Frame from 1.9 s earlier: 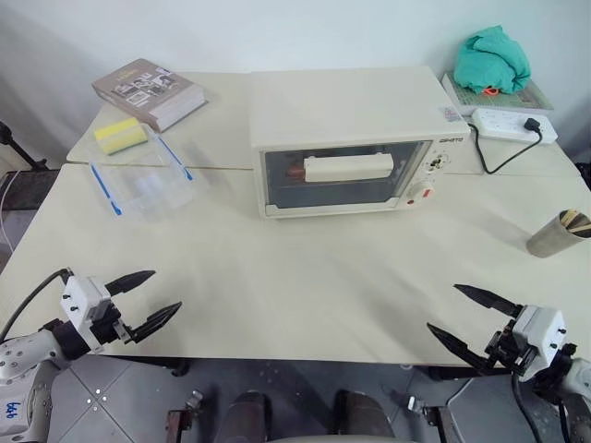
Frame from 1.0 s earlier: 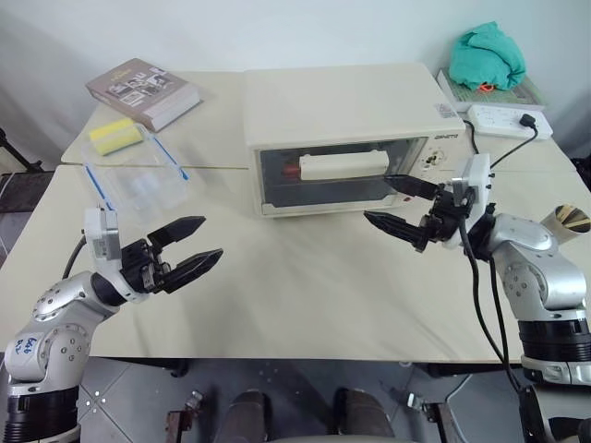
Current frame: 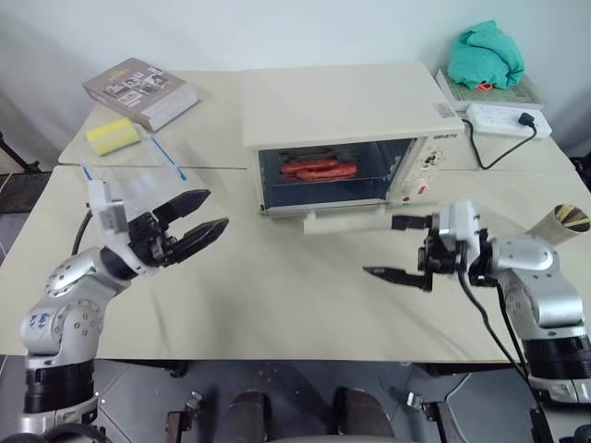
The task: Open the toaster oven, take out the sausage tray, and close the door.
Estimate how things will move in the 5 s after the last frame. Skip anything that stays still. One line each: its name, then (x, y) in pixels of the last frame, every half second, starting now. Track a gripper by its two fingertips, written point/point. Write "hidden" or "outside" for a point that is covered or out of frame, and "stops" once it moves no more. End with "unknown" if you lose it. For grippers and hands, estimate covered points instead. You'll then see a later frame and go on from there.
glass oven door with white handle: (339, 211) (344, 219) (349, 237) (335, 244) (330, 246) stops
ribbed metal tray: (320, 160) (320, 160) (320, 160) (320, 160) (320, 160) (320, 160) (320, 160) (312, 165) (323, 183) (334, 200) (333, 219)
red sausage: (307, 165) (307, 165) (307, 165) (307, 165) (307, 165) (307, 165) (307, 165) (297, 171) (310, 193) (323, 214) (322, 236)
charred red sausage: (325, 172) (325, 172) (325, 172) (325, 172) (325, 172) (325, 172) (325, 172) (314, 177) (328, 200) (343, 223) (344, 244)
left gripper: (211, 191)/(229, 219) (277, 191)/(280, 194) (299, 221)/(301, 223) (275, 223)/(282, 236) (237, 225)/(254, 253) (217, 228)/(240, 261) (221, 223)/(244, 258) (235, 218)/(257, 252) (227, 219)/(248, 251) (219, 221)/(240, 250) (249, 240)/(260, 252)
right gripper: (380, 221)/(362, 268) (380, 234)/(361, 281) (418, 264)/(399, 305) (395, 197)/(370, 240) (368, 162)/(354, 199) (355, 163)/(350, 183) (348, 171)/(347, 174) (349, 177)/(348, 181) (364, 201)/(363, 204) (378, 224)/(378, 228) (381, 241)/(381, 244)

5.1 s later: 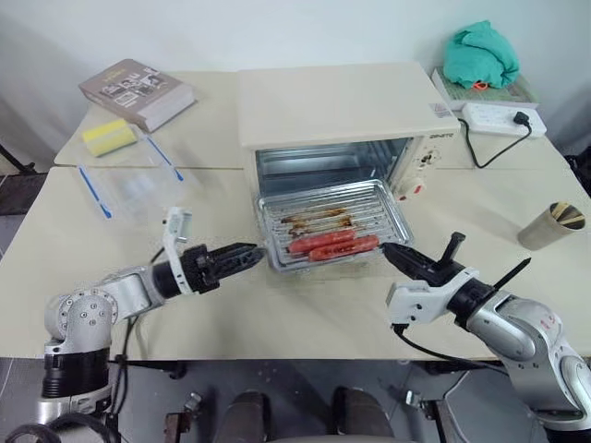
glass oven door with white handle: (330, 246) (330, 246) (330, 246) (330, 246) (330, 246) (330, 246) (330, 244) (331, 196) (339, 178) stops
ribbed metal tray: (332, 223) (323, 240) (316, 242) (303, 229) (251, 269) (162, 279) (143, 281) (160, 282) (240, 282) (324, 283) (341, 277)
red sausage: (321, 241) (312, 256) (307, 260) (296, 246) (244, 288) (166, 293) (150, 294) (162, 297) (230, 301) (307, 301) (325, 294)
charred red sausage: (344, 248) (335, 262) (331, 265) (319, 248) (271, 286) (193, 284) (175, 283) (187, 289) (254, 302) (329, 314) (347, 306)
left gripper: (257, 245)/(266, 252) (281, 223)/(275, 231) (285, 248)/(283, 253) (275, 237)/(273, 243) (223, 281)/(221, 286) (145, 296)/(143, 302) (127, 300)/(126, 305) (140, 299)/(139, 305) (210, 292)/(207, 297) (289, 281)/(287, 285) (309, 274)/(305, 278)
right gripper: (381, 244)/(381, 247) (372, 255)/(372, 258) (368, 255)/(368, 258) (367, 241)/(358, 271) (416, 253)/(404, 277) (424, 267)/(424, 269) (406, 253)/(406, 257) (406, 201)/(406, 205) (430, 222)/(426, 230) (457, 281)/(433, 327) (461, 288)/(434, 333)

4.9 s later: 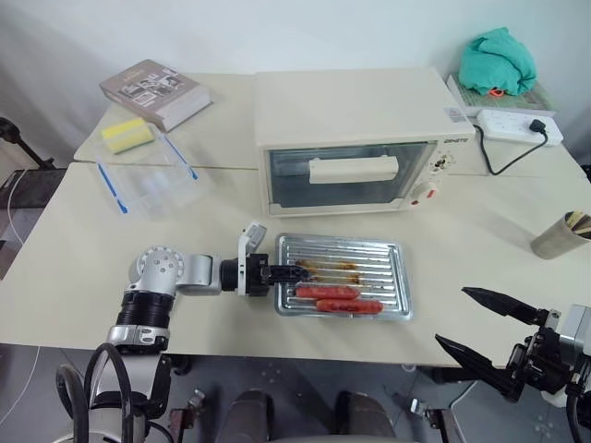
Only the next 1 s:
left gripper: (309, 272)/(307, 276) (306, 281)/(301, 288) (243, 256)/(253, 266)
right gripper: (462, 289)/(435, 335) (459, 282)/(430, 327) (444, 278)/(420, 325)

